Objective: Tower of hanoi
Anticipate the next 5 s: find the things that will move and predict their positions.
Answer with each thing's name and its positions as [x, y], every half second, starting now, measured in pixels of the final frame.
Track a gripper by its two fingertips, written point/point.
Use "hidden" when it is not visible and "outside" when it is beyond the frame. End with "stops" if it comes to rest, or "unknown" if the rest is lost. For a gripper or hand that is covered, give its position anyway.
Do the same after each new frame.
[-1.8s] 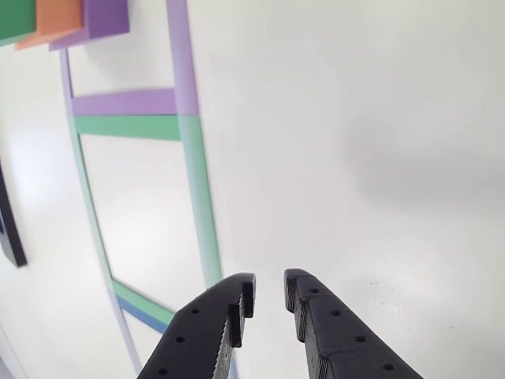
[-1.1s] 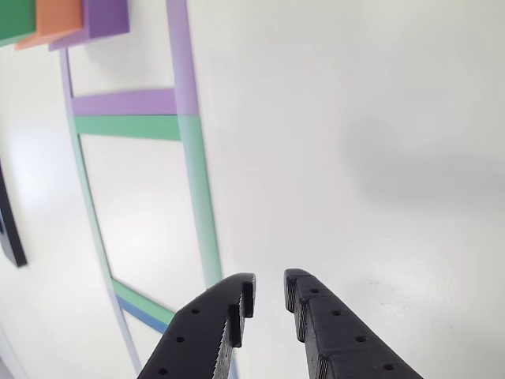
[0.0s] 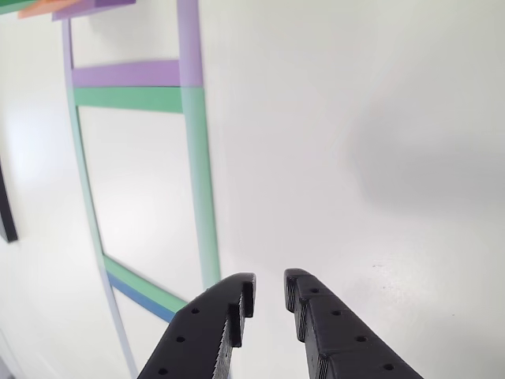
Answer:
small blue cube: hidden hidden [351, 80] [302, 147] [235, 167] [185, 201] [158, 250] [159, 265] [176, 263] [182, 273] [185, 286]
green cube: [11, 2] hidden [362, 103] [305, 166] [235, 188] [188, 228] [164, 283] [165, 303] [181, 305] [186, 317] [188, 331]
black robot gripper: [249, 276]/[290, 272] [249, 276]/[290, 272] [249, 276]/[290, 272] [249, 276]/[290, 272] [195, 274]/[290, 272] [133, 274]/[290, 272] [96, 278]/[290, 272] [82, 280]/[290, 272] [80, 280]/[290, 272] [82, 280]/[290, 272] [86, 279]/[290, 272]

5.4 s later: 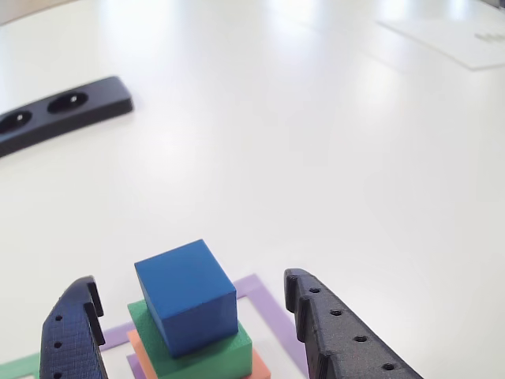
small blue cube: [187, 297] [202, 299] [224, 302] [244, 304] [246, 301] stops
green cube: [190, 343] [204, 347] [225, 351] [243, 356] [243, 363] [243, 370] [258, 363] [264, 298] [327, 231] [426, 188] hidden
black robot gripper: [88, 279]/[290, 272] [98, 277]/[290, 272] [112, 275]/[290, 272] [138, 274]/[291, 272] [169, 273]/[292, 272] [200, 272]/[294, 272] stops

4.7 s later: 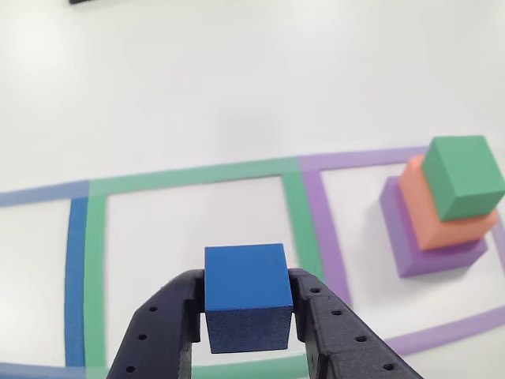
small blue cube: [248, 298] [248, 298] [248, 298] [247, 301] [245, 319] [245, 363] [174, 314] [113, 267] hidden hidden hidden
green cube: [464, 177] hidden hidden hidden hidden hidden [423, 195] [297, 156] [236, 176] [215, 213] [193, 251]
black robot gripper: [200, 272]/[294, 272] [200, 272]/[294, 272] [200, 272]/[294, 272] [196, 272]/[293, 272] [175, 272]/[290, 272] [172, 273]/[290, 272] [235, 275]/[290, 272] [246, 276]/[290, 272] [209, 277]/[290, 272] [148, 279]/[290, 272] [87, 281]/[290, 272]

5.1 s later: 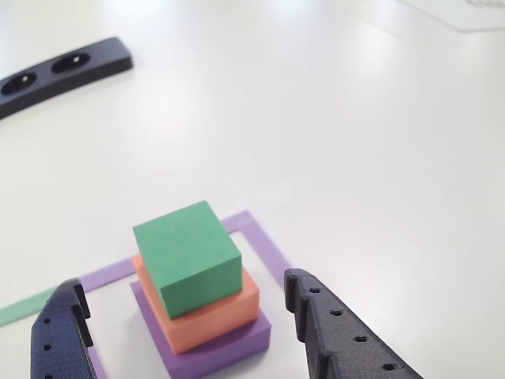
green cube: [189, 258] [150, 245] [153, 252] [183, 272] [206, 289] [214, 297] [220, 290] [232, 287] stops
black robot gripper: [75, 281]/[290, 272] [31, 293]/[290, 272] [13, 297]/[290, 272] [12, 297]/[290, 272] [11, 297]/[290, 272] [37, 291]/[290, 272] [105, 278]/[292, 272] [166, 272]/[295, 272] stops

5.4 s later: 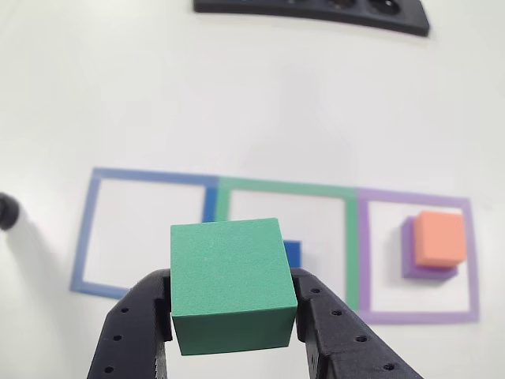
small blue cube: [286, 257] [384, 284] [463, 317] hidden hidden hidden [483, 377] [374, 279] [248, 165] [189, 196] [179, 247]
green cube: [233, 287] [233, 287] [233, 287] [231, 288] [230, 290] [229, 291] [202, 345] [150, 268] [95, 170] [32, 201] hidden
black robot gripper: [166, 272]/[295, 272] [166, 272]/[295, 272] [166, 272]/[295, 272] [149, 273]/[294, 272] [131, 275]/[293, 272] [113, 276]/[292, 272] [198, 273]/[291, 272] [227, 274]/[290, 272] [246, 276]/[290, 272] [147, 274]/[290, 272] [94, 278]/[290, 272]

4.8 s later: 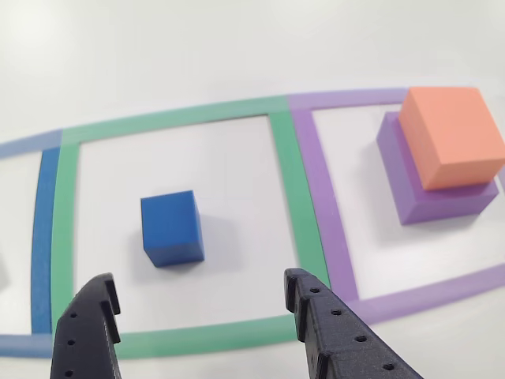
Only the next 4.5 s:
small blue cube: [172, 228] [189, 274] [177, 293] [215, 301] [238, 308] [243, 311] [246, 311] stops
green cube: hidden hidden hidden hidden hidden hidden hidden [95, 215] [217, 197] [248, 215]
black robot gripper: [107, 276]/[290, 272] [75, 281]/[290, 272] [75, 281]/[290, 272] [89, 278]/[290, 272] [153, 274]/[290, 272] [194, 272]/[291, 272] [198, 272]/[292, 272] stops

